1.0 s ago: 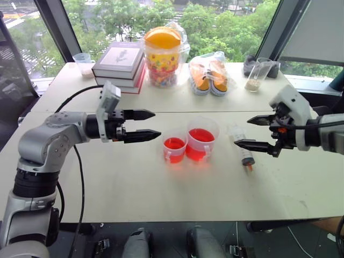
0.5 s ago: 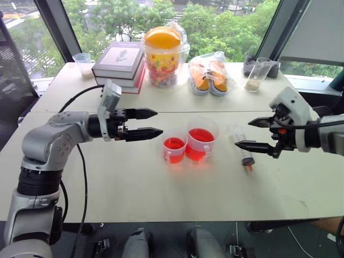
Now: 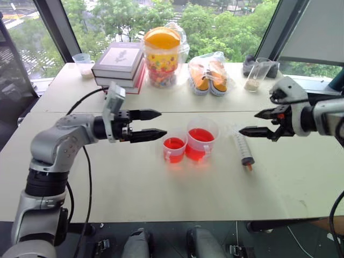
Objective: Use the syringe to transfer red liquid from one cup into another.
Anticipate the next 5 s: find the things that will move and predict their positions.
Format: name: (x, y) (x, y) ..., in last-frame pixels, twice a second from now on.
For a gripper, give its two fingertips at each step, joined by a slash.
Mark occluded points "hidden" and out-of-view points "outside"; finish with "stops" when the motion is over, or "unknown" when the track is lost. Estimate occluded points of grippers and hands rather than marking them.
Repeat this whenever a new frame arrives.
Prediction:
clear plastic syringe: (242, 146) (244, 146) (243, 142) (250, 124) (236, 105) (217, 113) (201, 120) (199, 122) (202, 120) (203, 118) (204, 114)
left gripper: (162, 114)/(168, 132) (163, 119)/(170, 138) (164, 121)/(172, 140) (164, 116)/(171, 135) (175, 109)/(182, 128) (190, 101)/(196, 122) (202, 96)/(209, 117) (206, 103)/(208, 106) (210, 98)/(211, 101) (210, 94)/(211, 96) (206, 92)/(208, 97)
right gripper: (254, 116)/(239, 131) (244, 129)/(236, 139) (236, 135)/(232, 141) (242, 118)/(239, 121) (232, 100)/(226, 105) (217, 108)/(208, 115) (204, 116)/(192, 123) (202, 117)/(189, 123) (205, 114)/(192, 120) stops

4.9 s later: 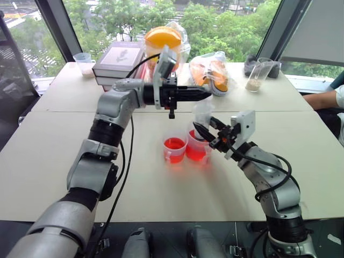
clear plastic syringe: (203, 117) (208, 103) (195, 106) (183, 109) (180, 111) (177, 113) (176, 111) (177, 108) (189, 76) (234, 98) (248, 135)
left gripper: (210, 92)/(212, 94) (189, 93)/(192, 109) (179, 82)/(183, 97) (169, 72)/(174, 86) (180, 74)/(183, 82) (182, 80)/(184, 84) (174, 79)/(177, 86) (162, 76)/(167, 91) (156, 89)/(163, 107) (159, 106)/(166, 123) (161, 112)/(168, 130)
right gripper: (205, 116)/(192, 122) (211, 105)/(198, 111) (198, 107)/(185, 114) (185, 109)/(173, 116) (182, 111)/(170, 119) (180, 112)/(168, 119) (179, 108)/(166, 115) (180, 104)/(167, 111) (192, 73)/(178, 80) (230, 93)/(224, 97) (242, 126)/(238, 130)

